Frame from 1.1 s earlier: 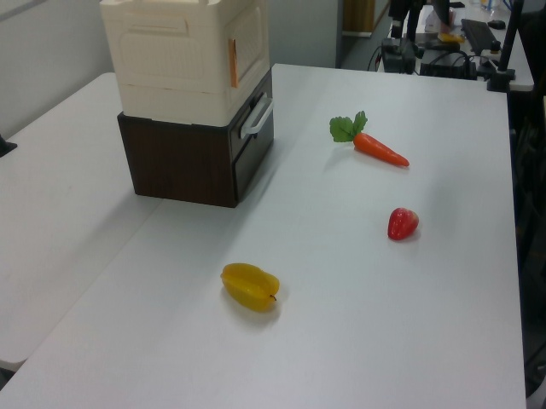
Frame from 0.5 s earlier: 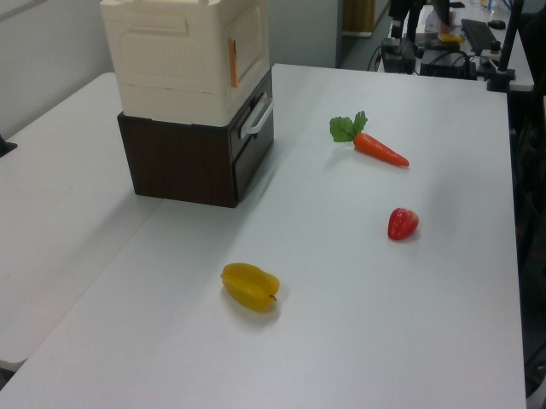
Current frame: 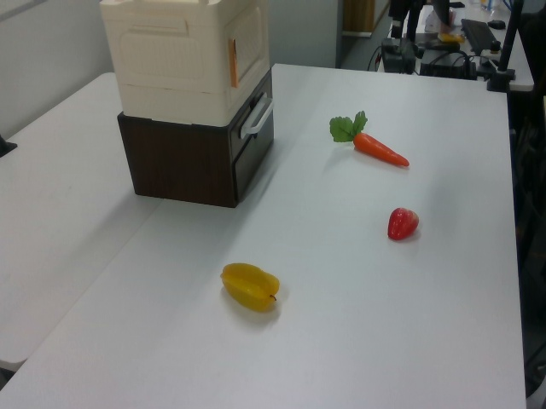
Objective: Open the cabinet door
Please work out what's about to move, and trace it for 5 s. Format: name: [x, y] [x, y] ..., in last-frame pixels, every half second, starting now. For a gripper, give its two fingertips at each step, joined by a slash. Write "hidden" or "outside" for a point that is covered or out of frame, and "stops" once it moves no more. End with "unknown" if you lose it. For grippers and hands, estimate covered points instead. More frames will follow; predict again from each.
gripper: [411, 29]/[396, 39] [411, 30]/[396, 39] [406, 37]/[392, 48] [390, 39]/[382, 49] [329, 32]/[318, 41] [280, 35]/[268, 45] [257, 37]/[247, 47] [243, 53]/[235, 62] [235, 58]/[230, 63] [233, 61]/[231, 63] [237, 62]/[235, 64]

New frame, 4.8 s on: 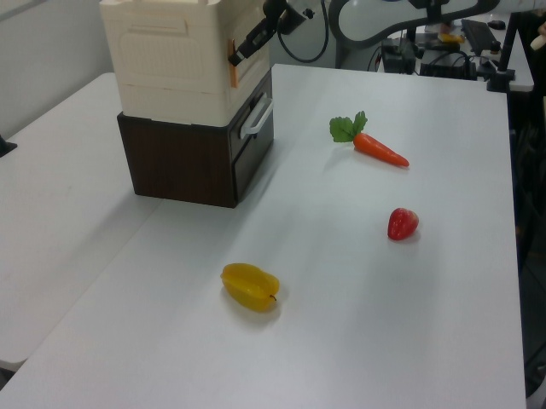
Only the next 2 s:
cream cabinet door with orange handle: [247, 45] [257, 46] [289, 42] [310, 36] [318, 31]
gripper: [234, 61]/[232, 63] [257, 61]/[255, 63] [327, 62]/[323, 66] [383, 52]/[371, 67] [404, 57]/[393, 72]

